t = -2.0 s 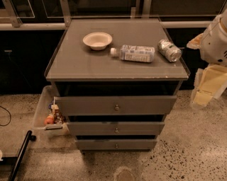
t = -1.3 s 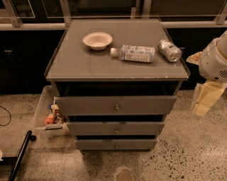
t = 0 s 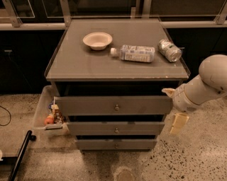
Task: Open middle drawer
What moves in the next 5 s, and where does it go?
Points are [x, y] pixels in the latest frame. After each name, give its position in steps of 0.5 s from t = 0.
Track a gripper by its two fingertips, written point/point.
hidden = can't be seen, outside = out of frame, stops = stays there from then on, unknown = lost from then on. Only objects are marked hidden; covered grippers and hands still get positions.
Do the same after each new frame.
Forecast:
robot gripper with yellow fingers: [162, 90]/[173, 134] [161, 94]/[170, 137] [156, 101]/[165, 144] [151, 107]/[159, 149] [146, 111]/[153, 152] [146, 114]/[152, 154] [145, 116]/[150, 154] [145, 117]/[149, 153] [143, 117]/[148, 152] [141, 116]/[146, 150] [139, 115]/[143, 148]

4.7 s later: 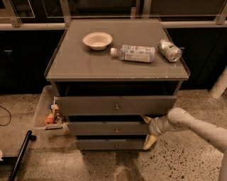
grey drawer with round knob: [116, 127] [116, 127] [116, 127] [116, 127] [116, 127] [116, 128] [116, 130] stops
robot gripper with yellow fingers: [141, 115]/[145, 149] [139, 115]/[142, 148] [138, 115]/[141, 148] [138, 115]/[140, 148] [137, 117]/[138, 143] [137, 120]/[136, 138] [137, 126]/[137, 137] [137, 127]/[137, 138] [137, 127]/[137, 138] [139, 119]/[140, 146] [140, 116]/[142, 149]

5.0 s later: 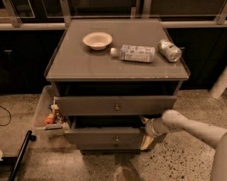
grey drawer with round knob: [116, 131] [116, 132] [116, 134] [116, 136] [116, 136] [116, 136] [116, 136] [116, 135] [116, 136] [116, 136] [116, 138]
robot gripper with yellow fingers: [140, 116]/[142, 149] [140, 125]/[141, 149] [143, 133]/[143, 147] [143, 138]/[144, 147] [144, 139]/[145, 150] [144, 139]/[145, 153] [145, 134]/[148, 165] [144, 134]/[147, 170] [144, 134]/[145, 169] [143, 136]/[143, 159] [142, 139]/[142, 156]

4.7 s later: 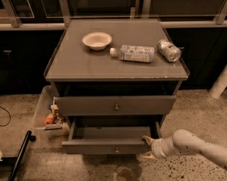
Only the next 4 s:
grey drawer with round knob: [116, 136] [116, 138] [116, 140] [116, 142] [116, 144] stops
robot gripper with yellow fingers: [143, 137]/[142, 156] [142, 140]/[142, 155] [142, 144]/[141, 155] [142, 148]/[142, 159] [143, 152]/[143, 164] [143, 153]/[143, 165] [143, 153]/[143, 165] [142, 147]/[145, 175] [139, 136]/[149, 177]

